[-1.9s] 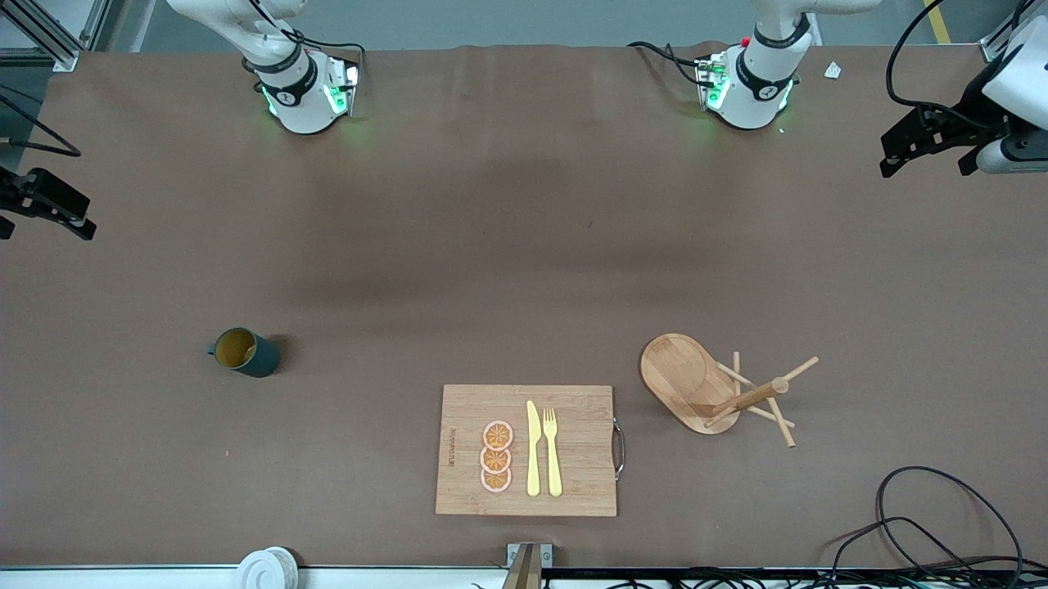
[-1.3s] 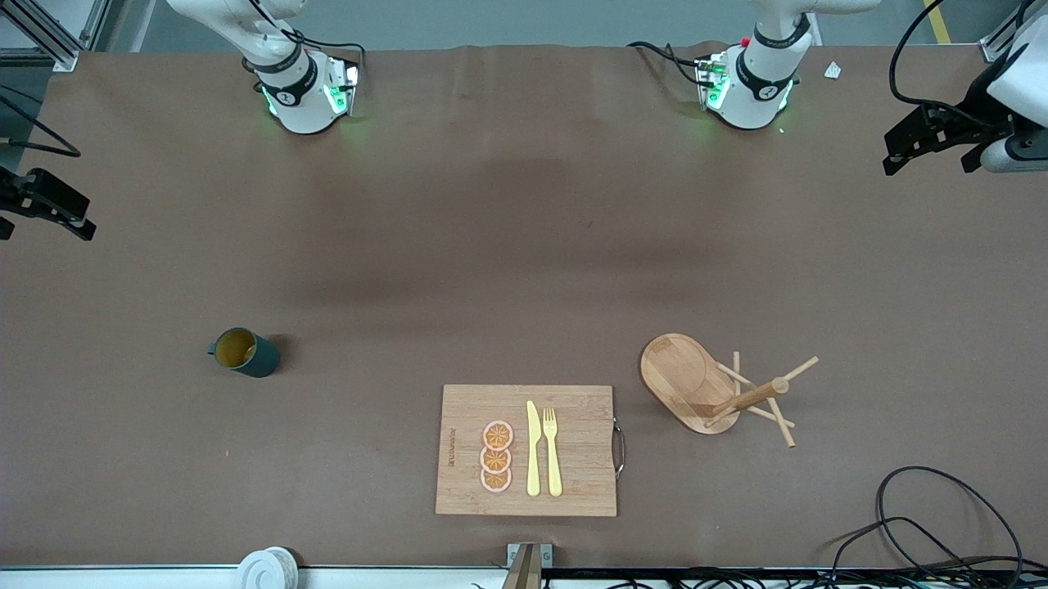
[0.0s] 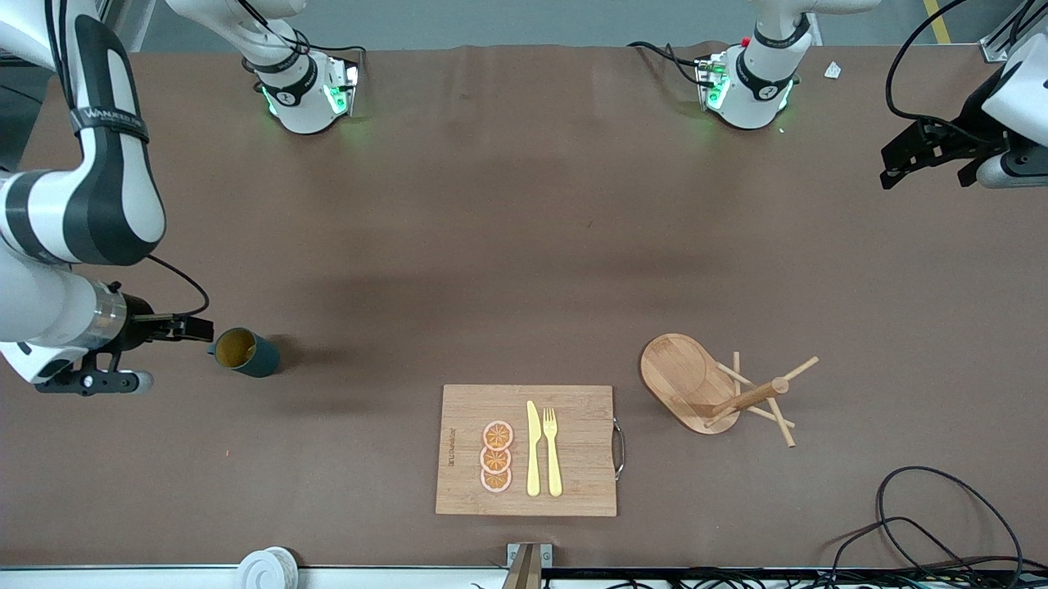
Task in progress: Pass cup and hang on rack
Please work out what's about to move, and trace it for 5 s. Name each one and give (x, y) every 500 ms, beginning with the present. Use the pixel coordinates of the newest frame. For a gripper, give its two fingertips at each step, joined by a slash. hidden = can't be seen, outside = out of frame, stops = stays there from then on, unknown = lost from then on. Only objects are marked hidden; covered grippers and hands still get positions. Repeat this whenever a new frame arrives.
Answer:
dark teal cup: (244, 352) (244, 352) (244, 352) (244, 352) (244, 352) (297, 347) (403, 336) (512, 325) (572, 316) stops
robot's left gripper: (885, 184)/(956, 182) (884, 186)/(956, 183) (885, 186)/(957, 183) (885, 185)/(957, 183) (885, 187)/(956, 184) (890, 194)/(960, 190) (895, 202)/(965, 198) (890, 212)/(959, 208) (881, 217)/(948, 213) (878, 223)/(945, 219) (871, 234)/(938, 230)
robot's right gripper: (152, 334)/(207, 335) (178, 355)/(229, 357) (215, 363)/(262, 365) (232, 353)/(275, 356) (248, 348)/(270, 350) (260, 358)/(262, 359) (369, 351)/(371, 351) (530, 320)/(532, 321) (586, 311)/(587, 311) (567, 309)/(595, 318) (446, 351)/(492, 371)

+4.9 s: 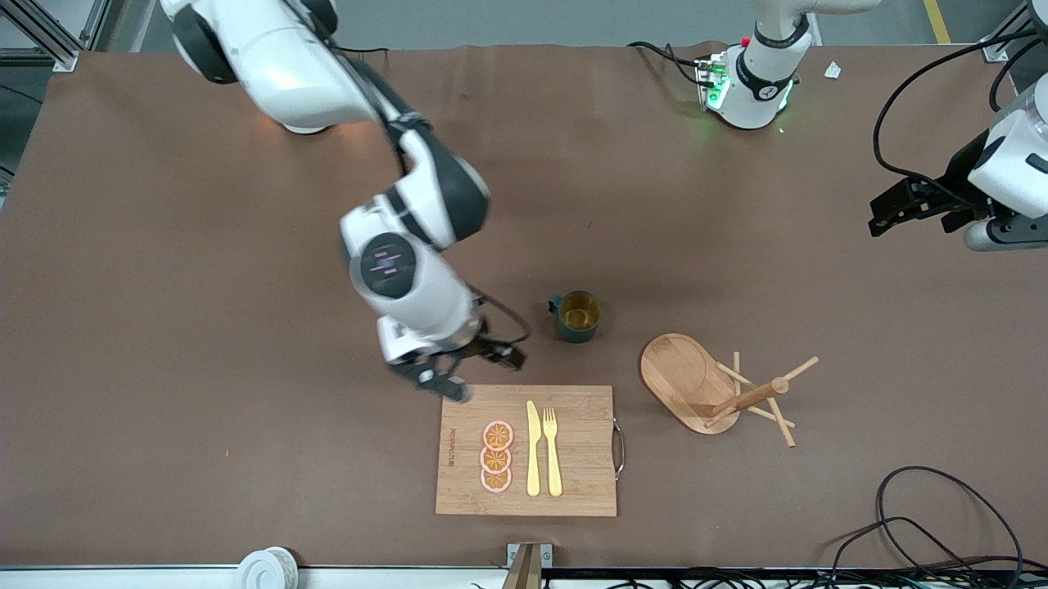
dark teal cup: (575, 316) (575, 316) (575, 316) (575, 316) (575, 316) (575, 316) (575, 316) (576, 318) (575, 322) (594, 331) (633, 345)
robot's left gripper: (877, 228)/(943, 224) (783, 248)/(843, 235) (672, 265)/(727, 244) (579, 281)/(622, 255) (538, 292)/(572, 262) (537, 302)/(565, 273) (553, 314)/(577, 288) (552, 314)/(570, 295) (551, 310)/(563, 299) (561, 323)/(568, 315) (608, 327)/(615, 318)
robot's right gripper: (505, 333)/(549, 351) (210, 399)/(261, 416) (100, 387)/(156, 393) (51, 295)/(117, 297) (40, 234)/(108, 235) (9, 225)/(81, 227) (0, 250)/(74, 255) stops

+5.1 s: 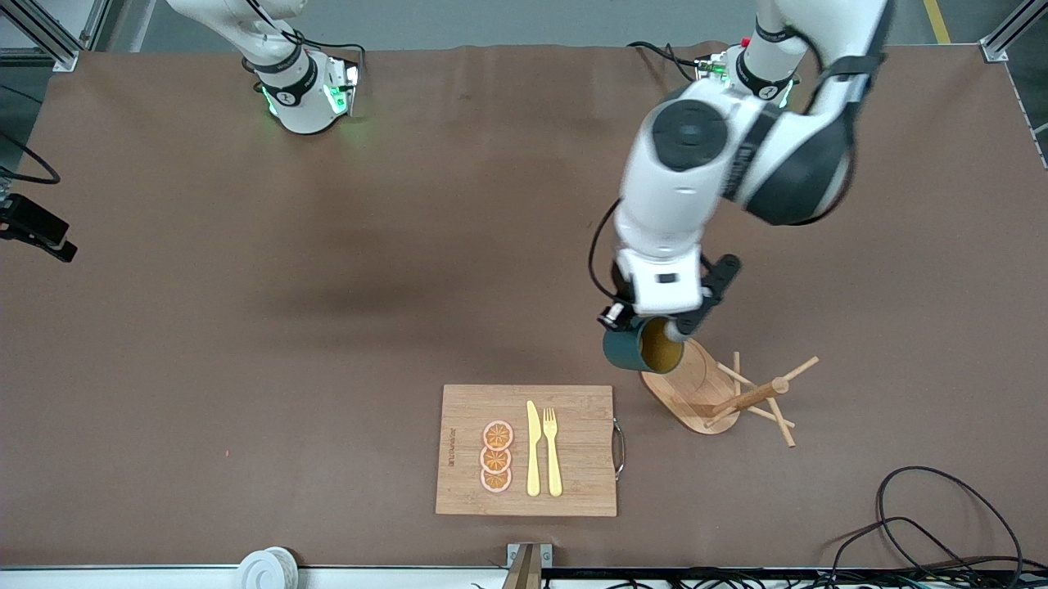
dark teal cup: (642, 345) (651, 348) (669, 380) (678, 400) (696, 402) (721, 402) (719, 402) (707, 398) (690, 391) (679, 379) (675, 362)
robot's left gripper: (619, 325)/(627, 316) (649, 333)/(654, 322) (685, 372)/(686, 359) (697, 396)/(695, 383) (717, 401)/(715, 388) (748, 402)/(746, 389) (745, 403)/(742, 390) (731, 399)/(729, 386) (703, 390)/(702, 377) (697, 382)/(697, 369) (691, 362)/(692, 349)

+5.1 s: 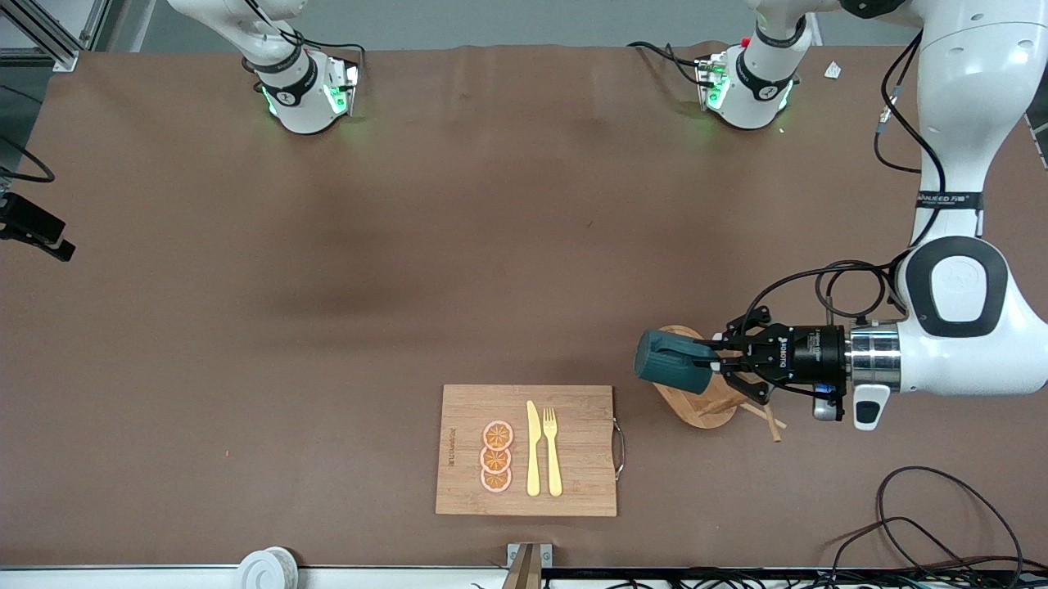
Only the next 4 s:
dark teal cup: (675, 360) (706, 356) (716, 357) stops
robot's left gripper: (693, 360)/(694, 347) (731, 352)/(732, 339) (741, 360)/(742, 347) (750, 378)/(752, 341) (801, 375)/(800, 319) (853, 341)/(876, 301) (918, 295)/(984, 284) (883, 204)/(956, 201) (849, 176)/(919, 176)

